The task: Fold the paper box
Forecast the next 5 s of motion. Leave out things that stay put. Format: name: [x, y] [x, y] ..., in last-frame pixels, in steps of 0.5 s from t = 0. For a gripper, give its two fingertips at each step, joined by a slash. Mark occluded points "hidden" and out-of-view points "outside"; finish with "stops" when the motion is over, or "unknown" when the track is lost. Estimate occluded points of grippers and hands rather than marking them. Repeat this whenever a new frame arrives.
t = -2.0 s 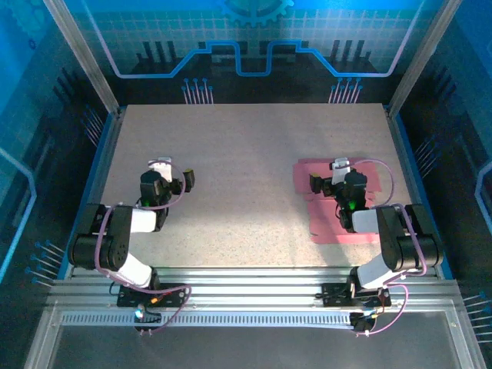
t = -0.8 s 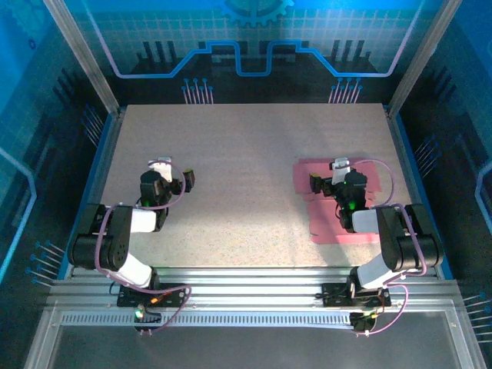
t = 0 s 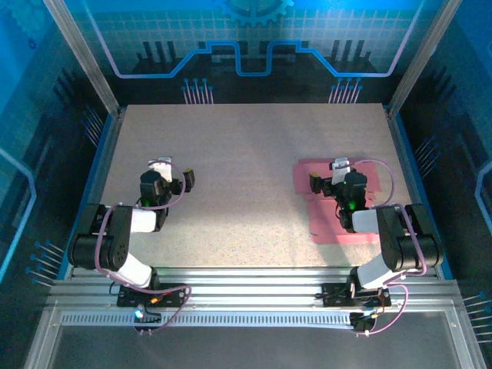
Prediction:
pink paper box: [340, 199] [340, 199] [340, 199] [340, 199] [329, 202] [294, 207] [287, 208] stops
robot's left gripper: [163, 169]/[188, 170] [160, 161]/[188, 161] [175, 190]/[197, 184] [181, 204]/[201, 194] [185, 209]/[204, 198] [183, 202]/[204, 191] [194, 197]/[216, 188] [225, 181]/[246, 175] [242, 174]/[262, 173] [244, 178]/[264, 179] [243, 181]/[261, 182]
robot's right gripper: [315, 174]/[340, 169] [319, 159]/[347, 156] [316, 186]/[342, 191] [308, 209]/[332, 218] [286, 221]/[309, 227] [238, 236]/[262, 231] [257, 221]/[282, 219] [289, 223]/[313, 228] [288, 230]/[311, 234] stops

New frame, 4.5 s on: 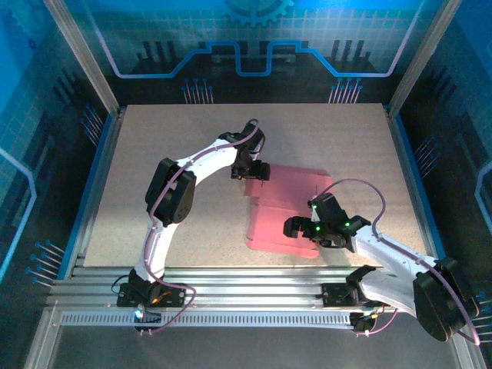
pink paper box: [287, 208] [286, 208] [286, 208] [286, 208] [286, 208] [286, 208] [286, 209] [283, 207] [261, 194] [224, 182] [199, 184]
robot's left gripper: [245, 178]/[264, 179] [243, 181]/[261, 182] [244, 181]/[261, 182] [245, 181]/[261, 182] [246, 182]/[261, 183] [251, 183]/[261, 183] [255, 184]/[260, 183] [255, 184]/[258, 184] [236, 169]/[239, 168] [187, 155]/[191, 154] [152, 148]/[156, 147]
robot's right gripper: [287, 229]/[310, 234] [287, 230]/[310, 235] [286, 230]/[309, 235] [286, 230]/[309, 235] [286, 230]/[309, 235] [286, 230]/[309, 235] [286, 230]/[308, 234] [286, 230]/[308, 234] [286, 221]/[307, 222] [289, 220]/[311, 220] [290, 220]/[312, 220]

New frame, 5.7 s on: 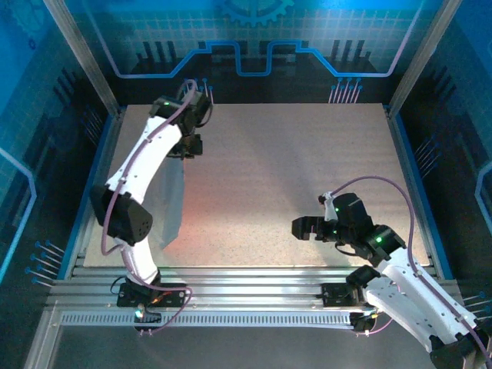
pink paper box: [163, 188] [193, 193] [222, 197] [222, 197] [222, 197] [222, 197] [225, 198] [238, 205] [247, 208] stops
robot's left gripper: [181, 156]/[185, 156] [217, 156]/[221, 156] [244, 160]/[262, 157] [227, 163]/[251, 156] [190, 195]/[210, 184] [179, 201]/[196, 187] [181, 205]/[197, 191] [188, 208]/[205, 195] [199, 210]/[219, 200] [200, 205]/[220, 195] [199, 201]/[219, 192]
robot's right gripper: [294, 225]/[316, 225] [296, 228]/[319, 228] [297, 230]/[320, 231] [294, 226]/[317, 226] [251, 223]/[276, 217] [220, 217]/[244, 213] [226, 225]/[249, 223] [247, 232]/[270, 230] [256, 225]/[279, 221] [268, 214]/[291, 207] [261, 201]/[280, 197]

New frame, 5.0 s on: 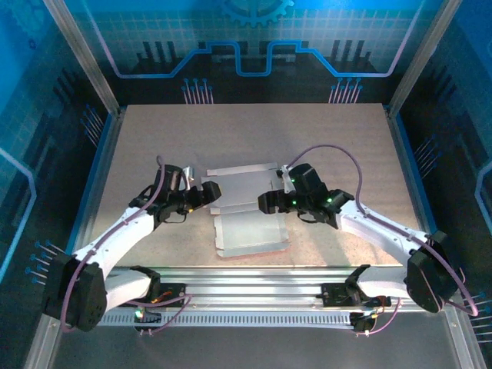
robot's left gripper: [200, 201]/[219, 192] [203, 204]/[221, 197] [206, 210]/[222, 203] [206, 210]/[222, 203] [207, 208]/[224, 201] [209, 211]/[226, 203] [217, 208]/[234, 201] [228, 204]/[244, 198] [227, 204]/[245, 200] [212, 184]/[230, 177] [211, 168]/[228, 162]
robot's right gripper: [261, 201]/[280, 198] [258, 223]/[271, 219] [260, 228]/[268, 226] [258, 230]/[265, 229] [259, 232]/[265, 231] [260, 232]/[265, 231] [260, 232]/[265, 231] [259, 233]/[265, 232] [259, 233]/[264, 232] [256, 237]/[262, 235] [256, 237]/[261, 236]

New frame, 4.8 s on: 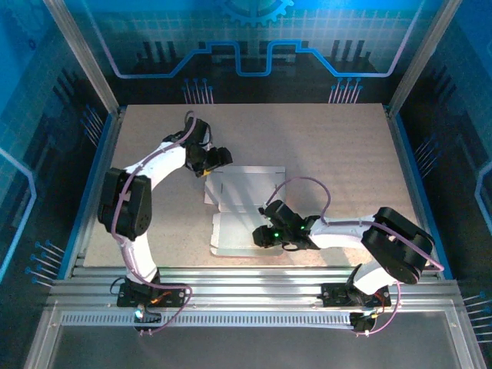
robot's left gripper: [211, 171]/[228, 163] [212, 168]/[229, 162] [217, 165]/[234, 160] [223, 164]/[239, 159] [231, 164]/[247, 159] [236, 166]/[251, 161] [237, 166]/[253, 163] [222, 156]/[237, 154] [207, 164]/[221, 161] [212, 171]/[224, 168] [212, 175]/[223, 172]
robot's right gripper: [256, 237]/[261, 236] [256, 237]/[261, 236] [256, 237]/[262, 236] [256, 237]/[261, 236] [255, 237]/[260, 236] [254, 237]/[260, 235] [254, 237]/[259, 235] [257, 238]/[263, 236] [254, 224]/[260, 222] [255, 220]/[260, 218] [254, 226]/[259, 224]

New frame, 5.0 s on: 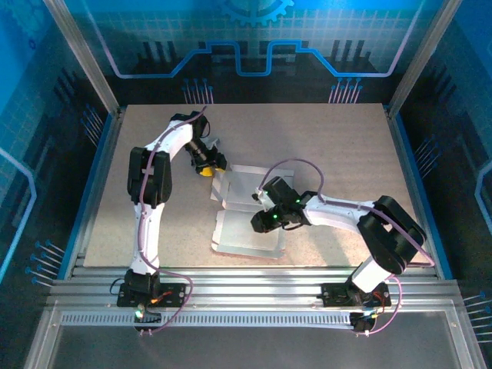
pink paper box: [251, 210] [251, 211] [250, 211] [252, 207] [254, 204] [259, 202] [263, 201] [262, 203] [262, 205] [262, 207] [261, 210]
robot's left gripper: [212, 175]/[223, 172] [215, 176]/[224, 174] [218, 175]/[223, 175] [220, 175]/[222, 175] [222, 167]/[222, 167] [224, 165]/[225, 165] [226, 172]/[226, 172] [226, 179]/[226, 179] [227, 184]/[227, 184] [227, 189]/[227, 189] [226, 192]/[226, 192]
robot's right gripper: [254, 226]/[259, 224] [254, 236]/[257, 234] [252, 236]/[256, 234] [252, 236]/[255, 234] [252, 229]/[255, 228] [256, 236]/[257, 236] [256, 240]/[257, 240] [255, 240]/[256, 240] [255, 240]/[256, 240] [255, 240]/[256, 240] [251, 242]/[252, 241]

